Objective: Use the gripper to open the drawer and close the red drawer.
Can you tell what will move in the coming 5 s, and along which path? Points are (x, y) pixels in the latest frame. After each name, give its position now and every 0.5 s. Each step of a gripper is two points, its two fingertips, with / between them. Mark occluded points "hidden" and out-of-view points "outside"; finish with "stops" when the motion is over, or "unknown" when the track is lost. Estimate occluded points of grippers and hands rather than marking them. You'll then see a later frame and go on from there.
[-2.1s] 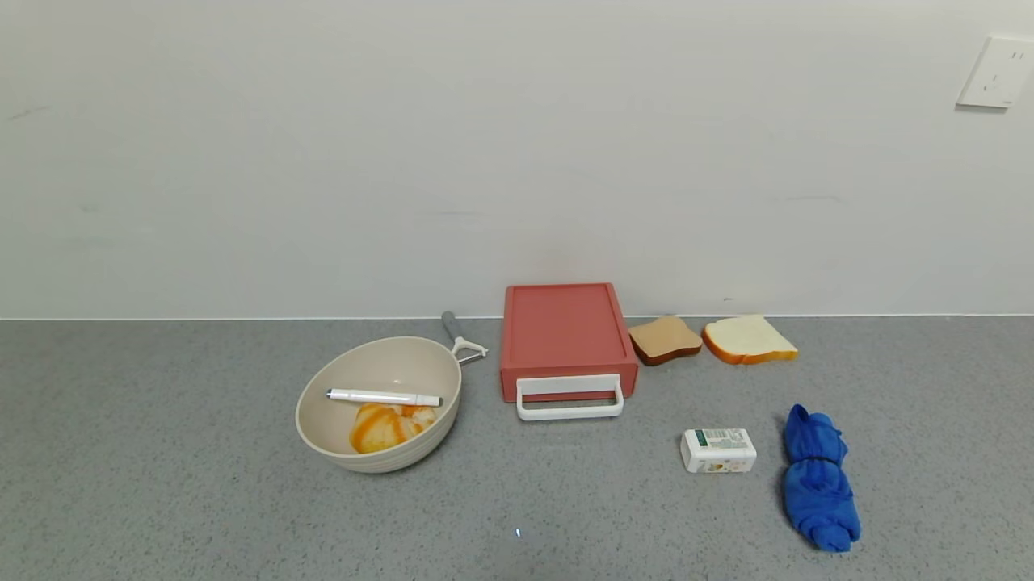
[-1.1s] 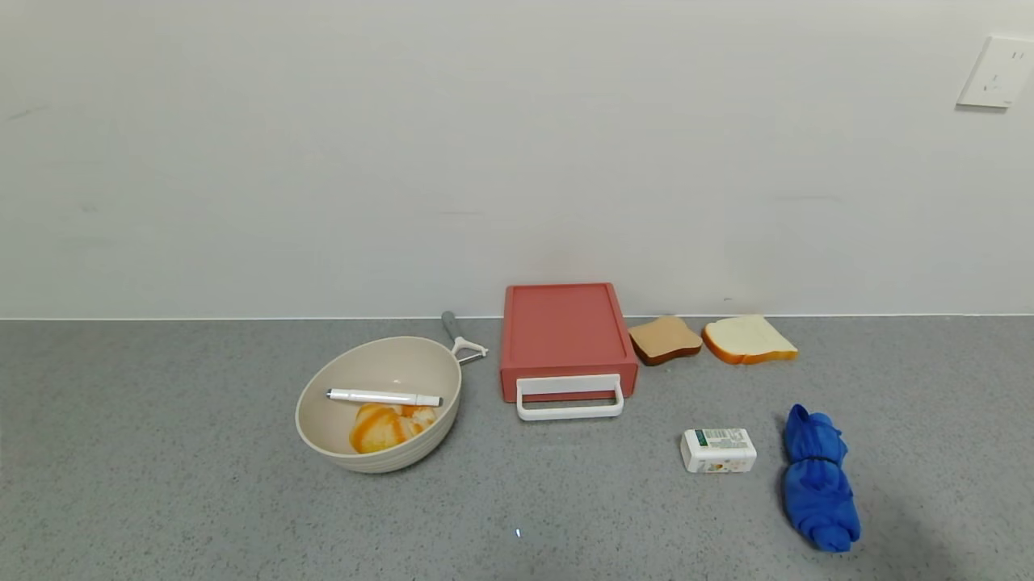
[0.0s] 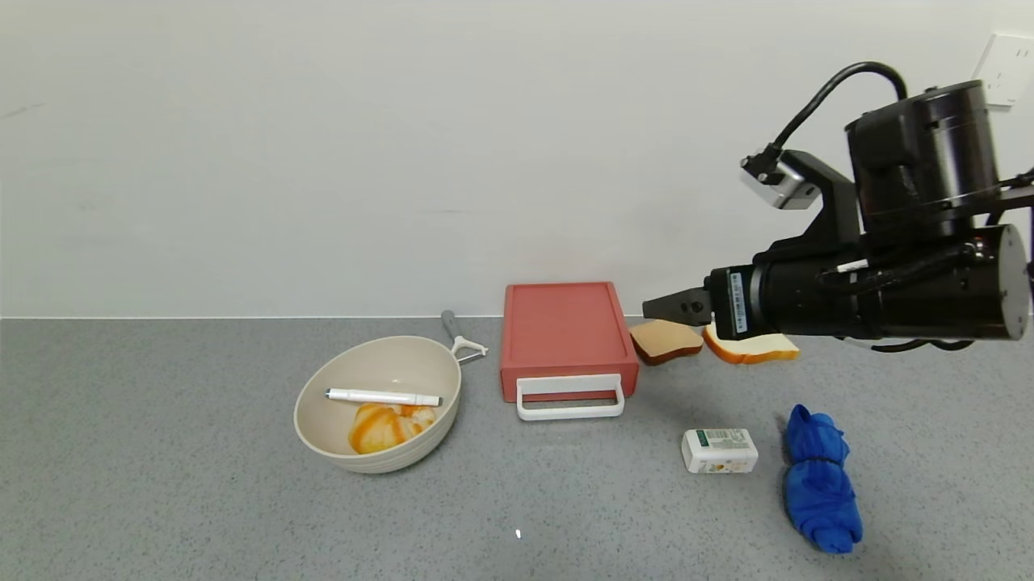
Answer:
red drawer with white handle: (565, 349) (565, 349) (565, 349) (565, 349) (565, 349) (565, 349) (565, 349) (566, 349) (567, 357) (568, 373) (570, 392)
black robot gripper: (643, 310)/(648, 307) (590, 343)/(595, 338) (548, 379)/(554, 374) (534, 390)/(542, 387) (533, 394)/(541, 391) (536, 397)/(544, 395) (540, 400)/(548, 399) (540, 403)/(548, 401) (541, 413)/(549, 412) (541, 434)/(549, 432) (539, 459)/(547, 458)

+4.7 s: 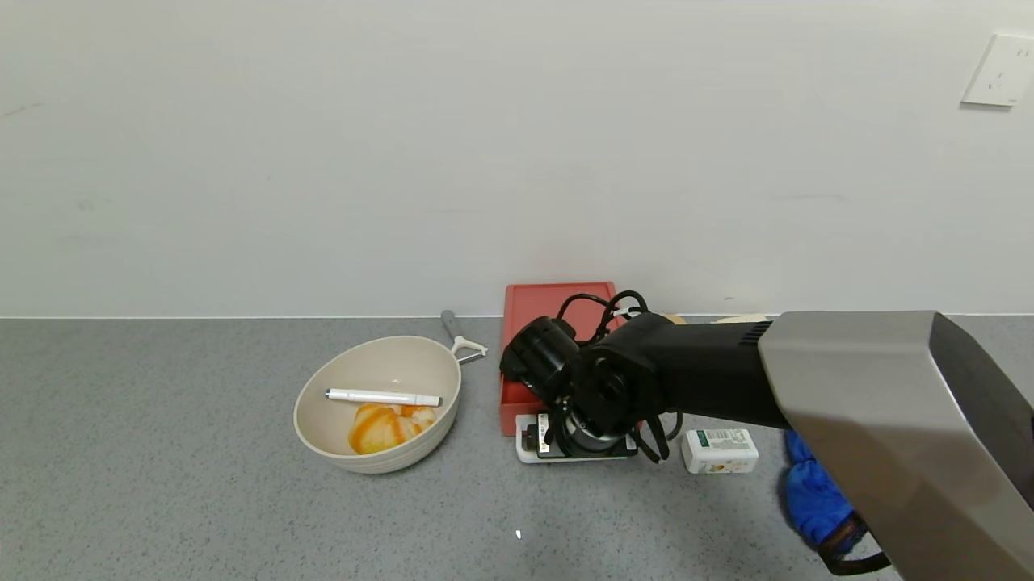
red drawer with white handle: (569, 379) (570, 399) (572, 421) (575, 441) (578, 450) stops
black robot gripper: (541, 442)/(549, 441) (538, 468)/(546, 466) (538, 497)/(546, 495) (539, 522)/(547, 520) (541, 534)/(549, 533) (532, 514)/(540, 511) (565, 444)/(572, 440) (608, 391)/(614, 386) (668, 378)/(674, 374) (728, 364)/(733, 361) (736, 386)/(741, 383)

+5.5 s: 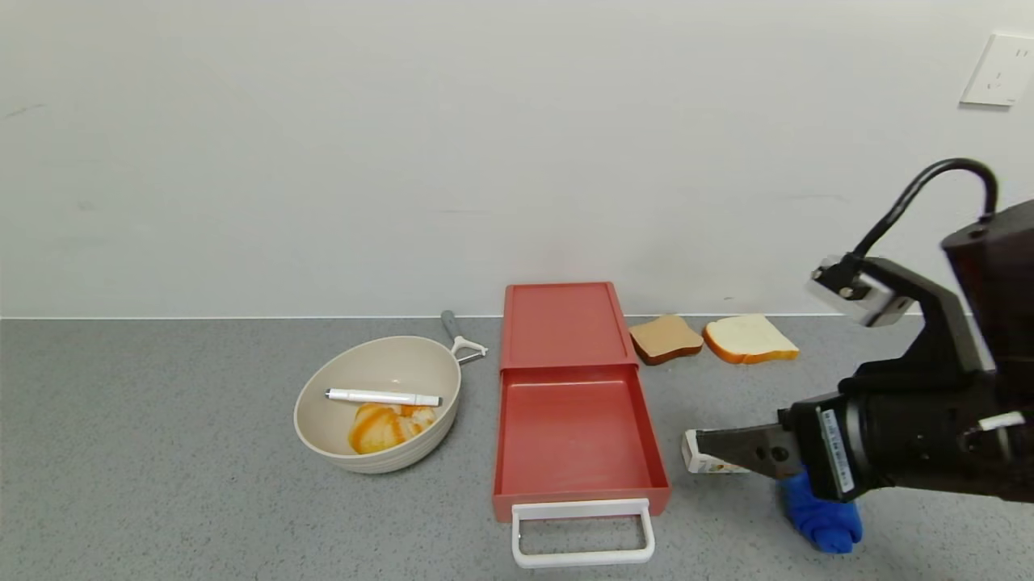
red drawer with white handle: (577, 452) (577, 452) (577, 452) (577, 452) (577, 452) (577, 452) (577, 452) (576, 441) (574, 425) (571, 408) (570, 391)
black robot gripper: (696, 442)/(701, 439) (615, 512)/(622, 507) (557, 566)/(565, 562) (545, 566)/(553, 562) (532, 565)/(540, 562) (532, 542)/(540, 539) (532, 520)/(540, 516) (532, 500)/(540, 497) (531, 479)/(539, 476) (530, 457)/(538, 454) (530, 437)/(538, 433)

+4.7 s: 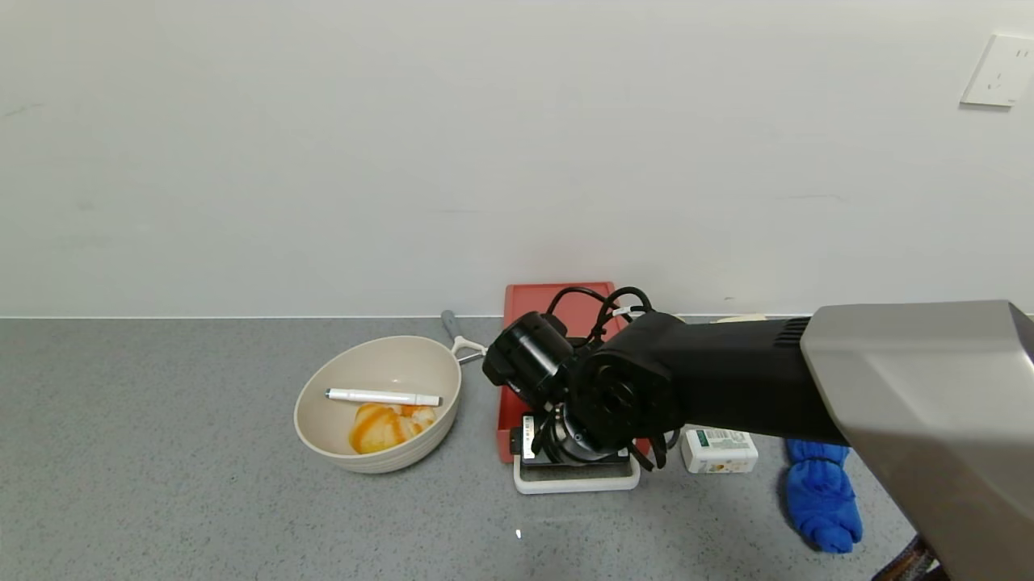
red drawer with white handle: (570, 400) (569, 384) (568, 367) (567, 353) stops
black robot gripper: (530, 447)/(538, 444) (531, 427)/(539, 424) (531, 408)/(539, 405) (532, 392)/(540, 388) (533, 389)/(541, 385) (534, 382)/(541, 379) (539, 331)/(546, 328) (670, 307)/(676, 304) (834, 297)/(843, 294) outside outside

